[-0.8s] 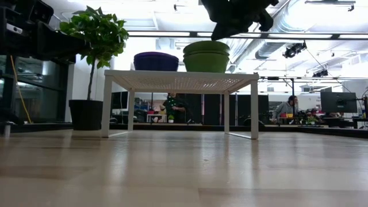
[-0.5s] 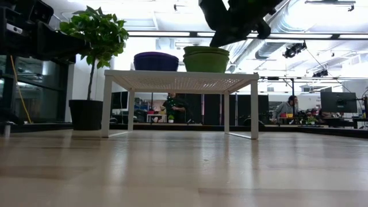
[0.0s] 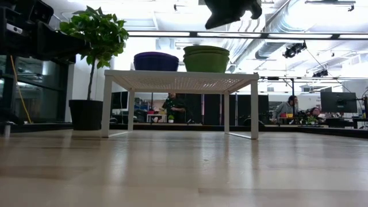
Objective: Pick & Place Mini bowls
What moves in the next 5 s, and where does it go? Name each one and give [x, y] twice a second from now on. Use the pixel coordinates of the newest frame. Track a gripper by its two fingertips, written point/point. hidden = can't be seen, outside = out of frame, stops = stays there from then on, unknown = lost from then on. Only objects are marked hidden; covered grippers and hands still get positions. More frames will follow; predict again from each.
right gripper: [206, 26]/[207, 29] [193, 35]/[195, 36] [195, 33]/[197, 35] [198, 32]/[200, 34] [200, 31]/[202, 33] [233, 17]/[234, 20] [252, 24]/[254, 26] [273, 35]/[274, 37] [286, 43]/[287, 45] [290, 45]/[291, 47] [295, 42]/[296, 45]

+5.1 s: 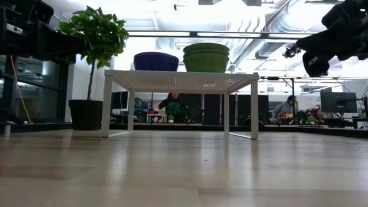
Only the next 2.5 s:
right gripper: [296, 42]/[297, 45] [292, 46]/[293, 49] [292, 52]/[292, 55] stops

